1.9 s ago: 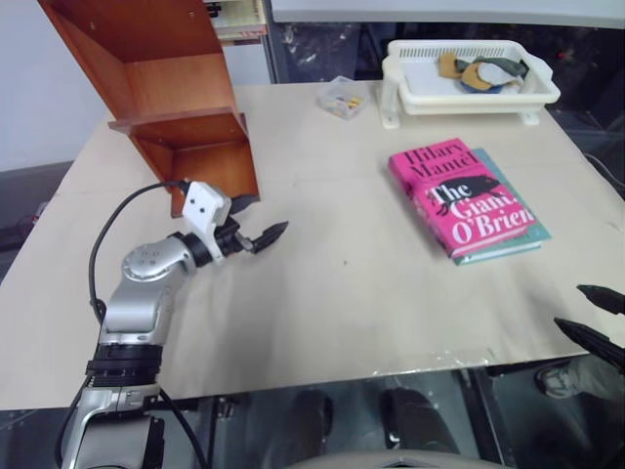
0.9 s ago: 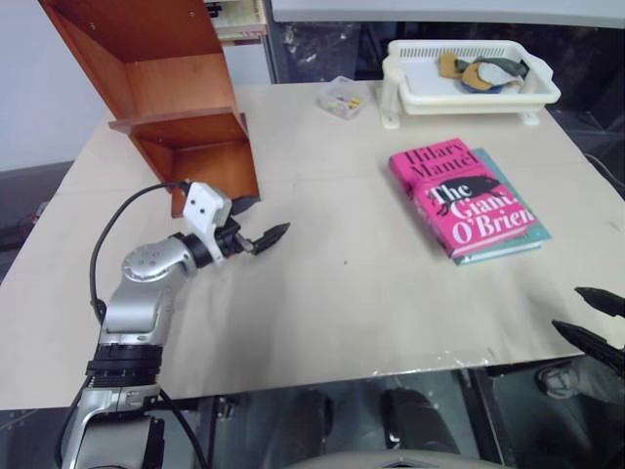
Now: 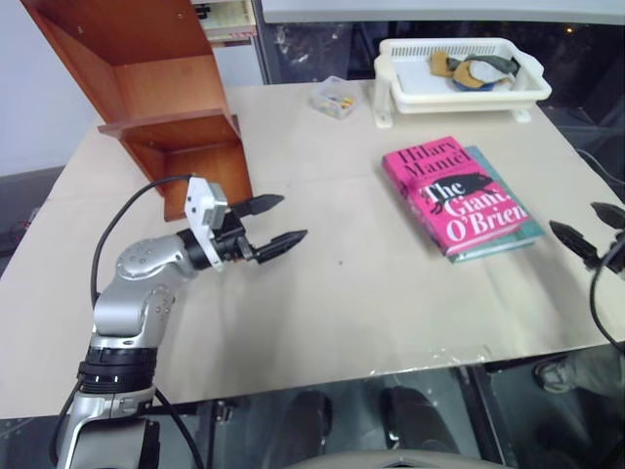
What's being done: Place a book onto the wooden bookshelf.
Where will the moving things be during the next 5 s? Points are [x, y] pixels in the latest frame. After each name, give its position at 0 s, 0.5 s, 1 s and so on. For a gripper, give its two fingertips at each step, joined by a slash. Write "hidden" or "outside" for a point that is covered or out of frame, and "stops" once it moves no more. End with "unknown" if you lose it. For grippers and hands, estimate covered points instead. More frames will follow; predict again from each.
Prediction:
left gripper: [285, 197]/[308, 231] [312, 203]/[328, 246] [307, 211]/[318, 257] [306, 214]/[318, 261] [305, 216]/[318, 263] [305, 219]/[318, 264] [329, 213]/[346, 252] [365, 198]/[389, 226] [386, 203]/[412, 227] [402, 202]/[419, 194] [405, 217]/[420, 188]
right gripper: [549, 221]/[591, 203] [534, 177]/[578, 149] [503, 185]/[547, 166] [498, 191]/[541, 170] [494, 189]/[539, 168] [491, 191]/[533, 171] [530, 190]/[572, 171] [549, 238]/[579, 215] [538, 289]/[553, 253] [542, 299]/[560, 264] [545, 303]/[564, 264]

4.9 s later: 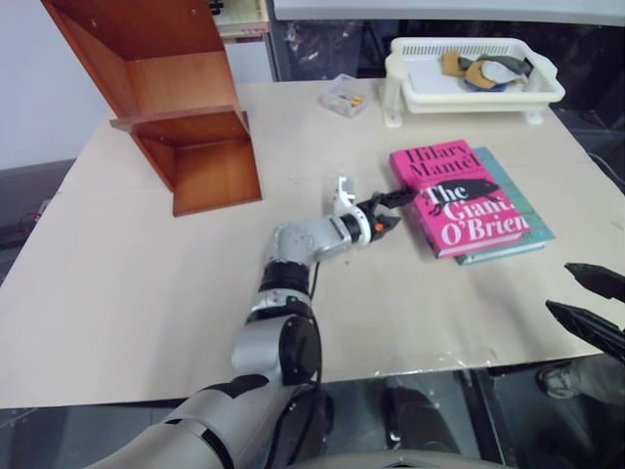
pink hardcover book: [456, 194] [459, 195] [464, 195] [463, 195] [472, 198] [472, 208] [472, 210] [473, 211] [482, 217] [457, 215] [447, 213]
left gripper: [401, 219]/[419, 191] [418, 210]/[424, 175] [429, 214]/[435, 181] [431, 215]/[434, 191] [435, 217]/[439, 197] [433, 220]/[438, 197] [430, 221]/[435, 199] [434, 225]/[439, 206] [442, 232]/[448, 214] [415, 234]/[421, 216] [407, 230]/[412, 211]
right gripper: [545, 302]/[564, 265] [544, 305]/[562, 263] [533, 309]/[554, 269] [531, 310]/[553, 270] [530, 309]/[553, 269] [527, 307]/[550, 267] [527, 307]/[550, 267] [530, 306]/[555, 265] [530, 306]/[555, 266] [522, 268]/[557, 240] [507, 224]/[549, 208]

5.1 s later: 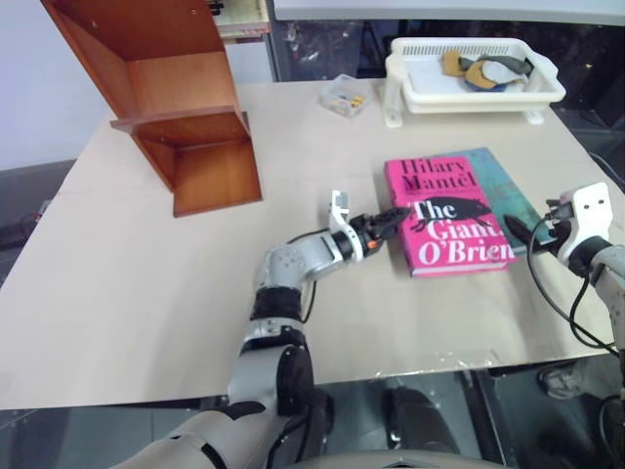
pink hardcover book: [446, 213] [445, 212] [446, 214] [441, 216] [436, 212] [433, 207] [431, 170] [415, 146] [396, 88] [309, 85] [268, 73]
left gripper: [406, 229]/[411, 210] [411, 229]/[417, 208] [415, 229]/[423, 207] [418, 230]/[424, 209] [416, 231]/[422, 212] [414, 233]/[419, 216] [401, 195]/[412, 192] [389, 148]/[405, 165] [376, 80]/[378, 106] [296, 75]/[295, 101] [255, 63]/[255, 89]
right gripper: [504, 215]/[547, 201] [500, 205]/[540, 195] [495, 210]/[526, 193] [486, 213]/[509, 194] [497, 216]/[526, 197] [513, 219]/[552, 201] [513, 268]/[534, 238] [501, 311]/[504, 271] [505, 289]/[507, 249] [522, 231]/[525, 185] [506, 217]/[507, 174]

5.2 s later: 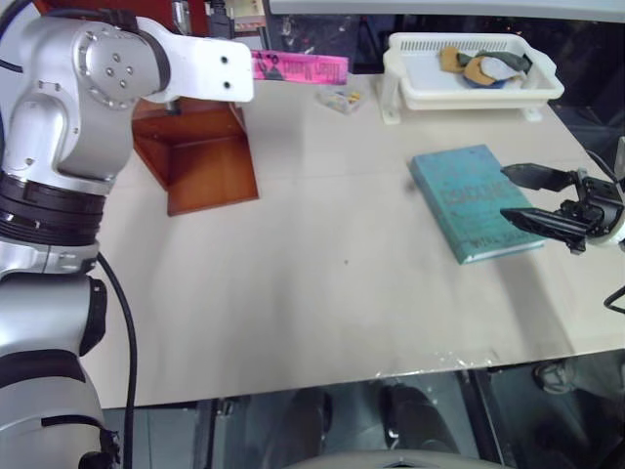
pink hardcover book: [252, 68] [212, 70] [177, 78] [176, 80] [183, 97] [184, 96] [190, 95] [195, 95] [195, 95] [202, 94] [192, 92]
left gripper: [239, 59]/[239, 84] [202, 56]/[202, 85] [167, 62]/[172, 90] [158, 56]/[176, 93] [145, 55]/[152, 114] [145, 46]/[157, 107] [187, 34]/[213, 90] [285, 74]/[311, 127] [384, 112]/[423, 143] [320, 96]/[371, 94] [295, 90]/[349, 86]
right gripper: [500, 211]/[500, 170] [501, 213]/[500, 172] [498, 218]/[499, 177] [496, 220]/[497, 179] [499, 220]/[502, 179] [497, 223]/[501, 184] [500, 223]/[504, 183] [504, 227]/[509, 187] [509, 232]/[515, 191] [514, 233]/[522, 192] [509, 221]/[516, 179]

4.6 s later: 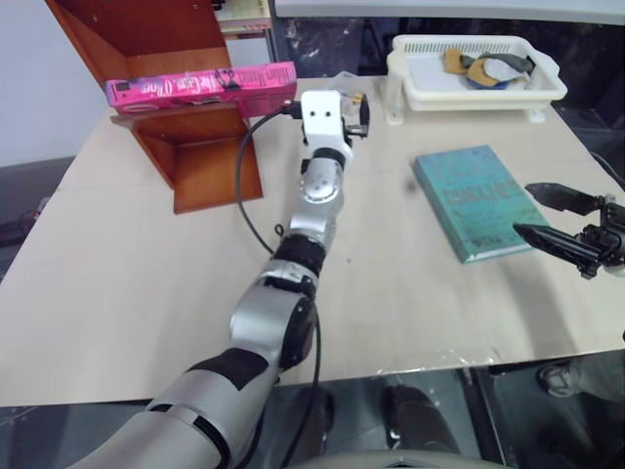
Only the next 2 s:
pink hardcover book: [202, 94] [190, 92] [183, 92] [184, 95] [184, 98]
left gripper: [312, 95]/[364, 93] [291, 89]/[345, 85] [287, 87]/[341, 82] [296, 130]/[343, 135] [275, 223]/[311, 239]
right gripper: [513, 226]/[524, 187] [508, 220]/[514, 177] [504, 218]/[507, 174] [503, 242]/[508, 202] [510, 283]/[520, 250]

